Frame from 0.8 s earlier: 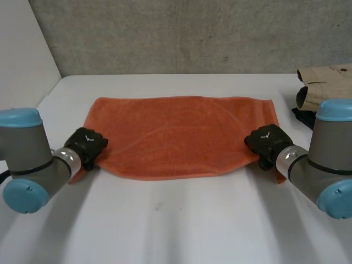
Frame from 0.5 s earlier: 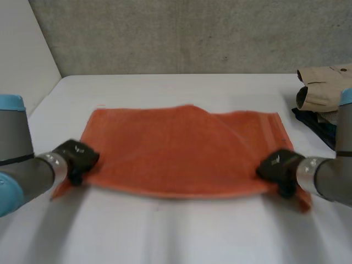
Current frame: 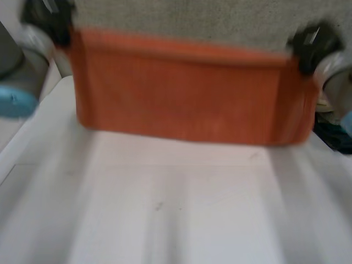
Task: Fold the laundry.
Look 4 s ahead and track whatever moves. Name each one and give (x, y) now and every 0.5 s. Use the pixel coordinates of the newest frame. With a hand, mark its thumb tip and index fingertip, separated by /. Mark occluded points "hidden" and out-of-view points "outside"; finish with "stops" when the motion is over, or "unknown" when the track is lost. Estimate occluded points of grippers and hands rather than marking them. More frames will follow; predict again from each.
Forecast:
orange towel: (191, 90) (179, 57) (181, 115) (185, 170) (187, 158) (186, 154) stops
left robot hand: (68, 43)/(74, 27) (62, 67)/(65, 53) (64, 139)/(71, 126) (65, 202)/(78, 189) (85, 148)/(93, 137) (94, 128)/(106, 94) (100, 129)/(113, 92) (105, 131)/(119, 97) (107, 135)/(124, 100)
right robot hand: (301, 70)/(292, 54) (287, 72)/(281, 57) (305, 140)/(297, 127) (329, 195)/(317, 184) (308, 147)/(299, 135) (294, 142)/(282, 106) (284, 154)/(270, 114) (278, 166)/(261, 125) (283, 170)/(265, 129)

